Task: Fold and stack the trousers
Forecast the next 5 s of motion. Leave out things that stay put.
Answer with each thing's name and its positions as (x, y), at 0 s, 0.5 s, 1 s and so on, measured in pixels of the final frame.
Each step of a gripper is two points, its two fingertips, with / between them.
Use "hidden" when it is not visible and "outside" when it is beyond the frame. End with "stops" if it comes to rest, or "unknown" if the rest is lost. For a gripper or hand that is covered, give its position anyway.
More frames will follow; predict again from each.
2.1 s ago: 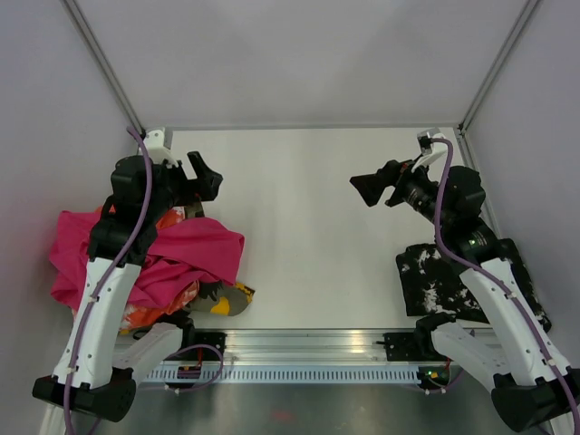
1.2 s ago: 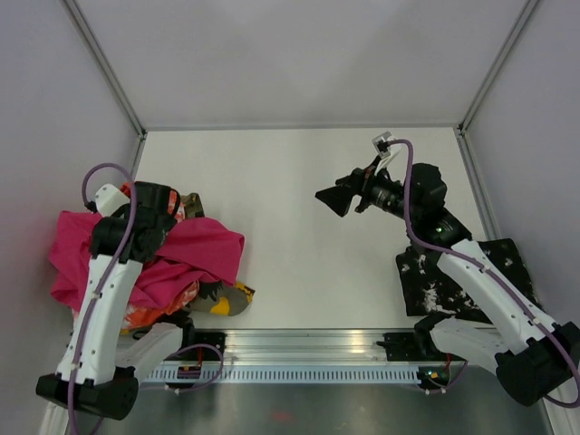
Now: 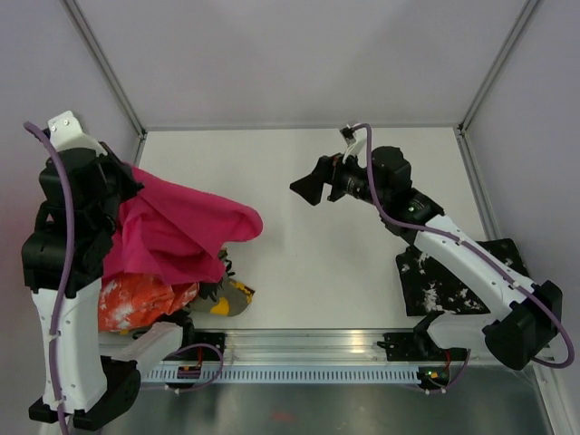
pink trousers: (170, 228) (220, 198) (275, 201) (295, 208) (294, 208) (288, 205) (286, 204) (286, 203) (286, 203) (287, 203) (296, 199)
orange and white trousers: (130, 256) (128, 255) (128, 254) (128, 254) (128, 254) (128, 254) (127, 254) (124, 258) (118, 268) (113, 273) (114, 272)
camouflage trousers: (201, 267) (201, 267) (201, 267) (201, 267) (201, 267) (201, 267) (201, 267) (199, 269) (194, 272) stops
robot's left gripper: (129, 165)/(129, 165) (216, 87)/(216, 87) (322, 138)/(322, 138) (344, 173)/(344, 173) (329, 183)/(338, 184) (250, 153)/(278, 147) (212, 193)/(235, 180) (191, 195)/(206, 178) (173, 214)/(180, 200) (170, 203)/(185, 181) (173, 189)/(193, 169)
robot's right gripper: (292, 185)/(312, 175) (329, 162)/(357, 167) (388, 162)/(419, 176) (392, 168)/(422, 184) (396, 183)/(424, 198) (335, 177)/(363, 178) (267, 211)/(291, 201) (243, 212)/(269, 205) (231, 213)/(256, 207) (231, 217)/(244, 212) (257, 188)/(257, 188)

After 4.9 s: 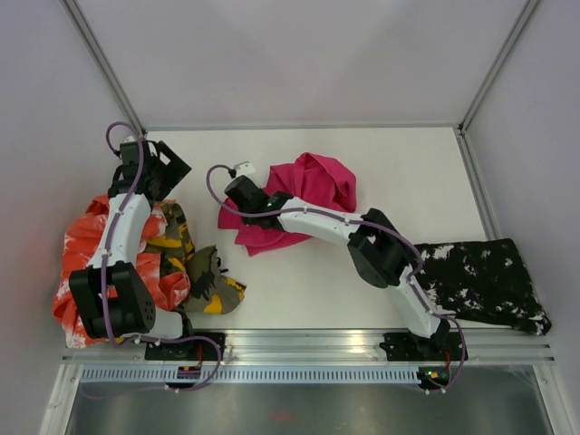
pink trousers: (290, 203) (311, 190) (320, 192) (320, 196) (319, 197) (320, 200) (320, 202) (320, 202) (320, 202) (306, 190) (296, 166)
robot's left gripper: (169, 190)/(189, 169) (198, 172)/(222, 157) (272, 171)/(298, 166) (310, 175)/(333, 165) (326, 160)/(343, 144) (334, 139)/(348, 124) (325, 167)/(343, 149) (325, 167)/(342, 150) (347, 150)/(348, 150) (276, 115)/(276, 115) (303, 60)/(303, 60)
robot's right gripper: (250, 211)/(250, 211) (321, 135)/(321, 135) (386, 150)/(386, 150) (365, 171)/(365, 171) (361, 182)/(361, 182) (361, 195)/(361, 195) (363, 196)/(363, 196) (363, 197)/(363, 197) (363, 201)/(363, 201) (313, 185)/(313, 185) (369, 141)/(369, 141)

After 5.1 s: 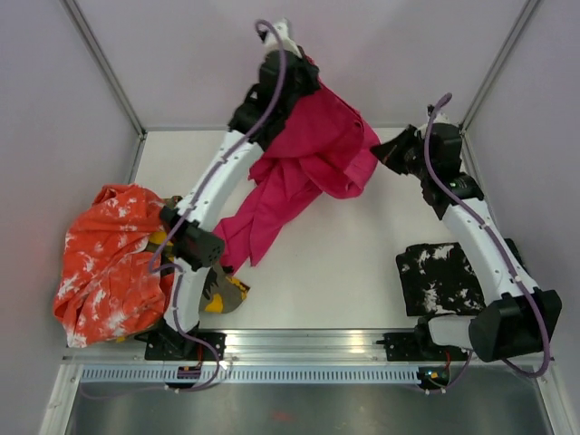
pink trousers: (295, 163) (337, 195) (338, 212) (331, 211) (330, 210) (330, 210) (330, 210) (330, 210) (330, 210) (336, 205) (340, 205)
robot's left gripper: (314, 69)/(314, 69) (380, 142)/(381, 142) (301, 117)/(330, 108) (251, 193)/(275, 181) (249, 216)/(273, 205) (240, 224)/(265, 213) (231, 224)/(257, 213) (229, 227)/(255, 217) (227, 231)/(253, 221) (231, 218)/(257, 213) (231, 211)/(255, 214)
robot's right gripper: (375, 150)/(375, 150) (429, 206)/(429, 206) (426, 178)/(449, 198) (362, 165)/(383, 179) (335, 173)/(349, 183) (344, 180)/(344, 180) (379, 144)/(390, 154) (315, 182)/(332, 191) (324, 186)/(324, 186) (389, 143)/(389, 143) (396, 153)/(396, 153)

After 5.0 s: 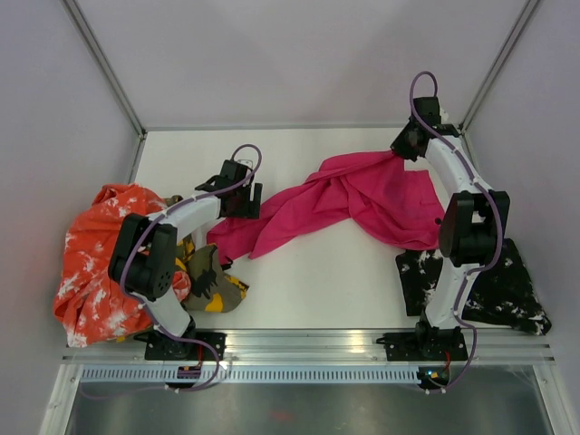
pink trousers: (340, 205) (340, 205) (340, 205) (340, 205) (340, 205) (340, 205) (347, 154) (339, 158) (331, 165) (316, 174) (304, 174)
robot's left gripper: (231, 212)/(255, 214) (225, 207)/(251, 211) (220, 202)/(248, 209) (219, 187)/(247, 195) (207, 198)/(234, 203) (227, 214)/(227, 214) (181, 73)/(181, 73) (164, 94)/(164, 94) (149, 87)/(149, 87) (151, 122)/(182, 116) (242, 229)/(271, 222)
robot's right gripper: (395, 152)/(395, 152) (395, 153)/(395, 153) (393, 151)/(393, 151) (392, 153)/(392, 153) (391, 153)/(391, 153) (390, 154)/(390, 154) (421, 103)/(421, 103) (413, 112)/(413, 112) (386, 117)/(396, 124) (393, 133)/(416, 144) (407, 185)/(429, 198)

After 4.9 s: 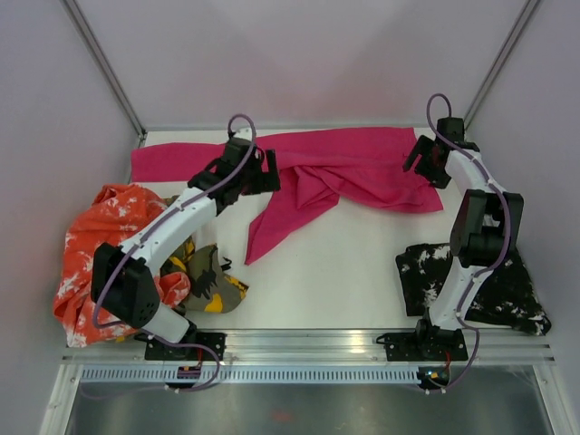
pink trousers: (304, 174) (304, 174) (304, 173) (303, 175) (302, 176) (302, 178) (297, 178) (298, 180) (320, 185) (330, 188) (330, 188)
robot's left gripper: (247, 185)/(276, 181) (247, 239)/(268, 237) (250, 229)/(250, 229) (170, 138)/(170, 138) (140, 136)/(140, 136) (110, 171)/(139, 158) (157, 132)/(189, 125) (220, 163)/(249, 161) (203, 177)/(233, 171) (198, 195)/(223, 181) (171, 200)/(187, 181)
robot's right gripper: (406, 170)/(428, 183) (408, 186)/(429, 198) (417, 194)/(426, 199) (435, 197)/(435, 197) (432, 200)/(432, 200) (422, 194)/(427, 198) (391, 171)/(399, 176) (400, 204)/(402, 205) (442, 205)/(442, 205) (423, 185)/(434, 192) (424, 182)/(435, 191)

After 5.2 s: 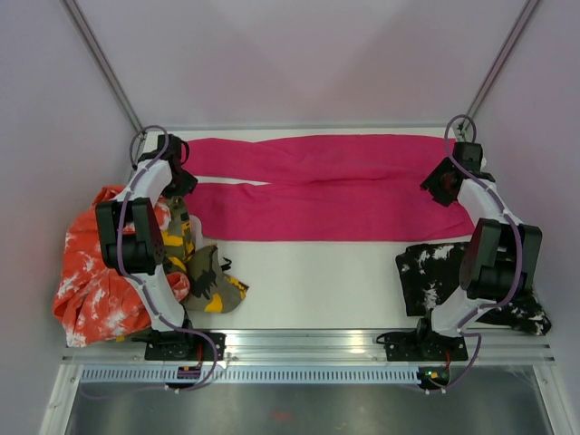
pink trousers: (330, 188) (330, 188) (330, 188) (330, 187) (331, 185) (332, 186) (332, 186) (332, 186) (332, 186) (330, 164) (332, 160)
robot's left gripper: (174, 212)/(189, 194) (182, 225)/(196, 204) (184, 228)/(198, 208) (191, 223)/(191, 223) (188, 211)/(188, 211) (186, 205)/(186, 205) (187, 204)/(187, 204) (187, 204)/(187, 204) (187, 206)/(187, 206) (177, 166)/(177, 166) (180, 149)/(180, 149)
robot's right gripper: (423, 188)/(433, 197) (431, 191)/(441, 202) (447, 223)/(456, 237) (447, 233)/(455, 245) (456, 233)/(456, 233) (447, 235)/(457, 250) (457, 204)/(468, 221) (446, 219)/(456, 237) (449, 231)/(449, 231) (459, 190)/(459, 190) (449, 153)/(449, 153)

